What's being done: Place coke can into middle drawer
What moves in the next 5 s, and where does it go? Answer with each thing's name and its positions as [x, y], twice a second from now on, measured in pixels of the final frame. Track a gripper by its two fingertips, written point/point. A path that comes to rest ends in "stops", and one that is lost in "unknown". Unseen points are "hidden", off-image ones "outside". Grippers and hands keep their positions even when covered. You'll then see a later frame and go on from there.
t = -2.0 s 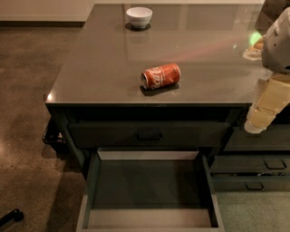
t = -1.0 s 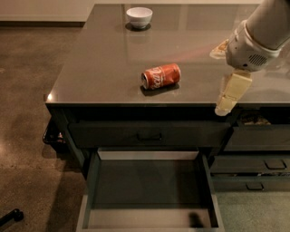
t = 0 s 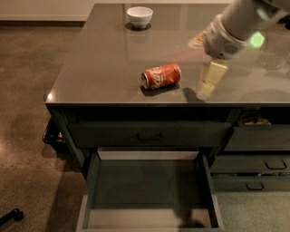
red coke can: [161, 77] [161, 77] [161, 77] [161, 77] [161, 77] [160, 75] [156, 70] [156, 69] [156, 67] [152, 71] [152, 92]
robot gripper: [190, 44]/[201, 96] [169, 34]/[184, 81] [162, 33]/[177, 78] [158, 39]/[173, 82] [156, 47]/[169, 85] [155, 53]/[165, 83] [155, 58]/[161, 77] [155, 56]/[161, 77] [155, 54]/[161, 76] [151, 56]/[156, 82] [150, 77]/[155, 102]

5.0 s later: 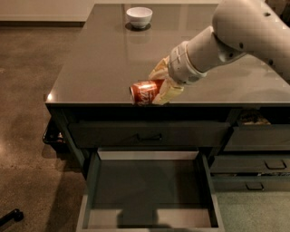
red coke can: [152, 92] [150, 94] [146, 101] [147, 126] [149, 157] [147, 162] [143, 179] [139, 186] [135, 193] [138, 196] [139, 200]
robot gripper: [150, 77]/[155, 102] [149, 79]/[154, 105] [146, 85]/[148, 113] [149, 111]/[148, 139] [150, 145]/[149, 169] [149, 151]/[147, 174] [146, 169]/[143, 190] [142, 176]/[139, 196] [139, 183]/[136, 203] [141, 186]/[138, 205] [142, 191]/[139, 209]

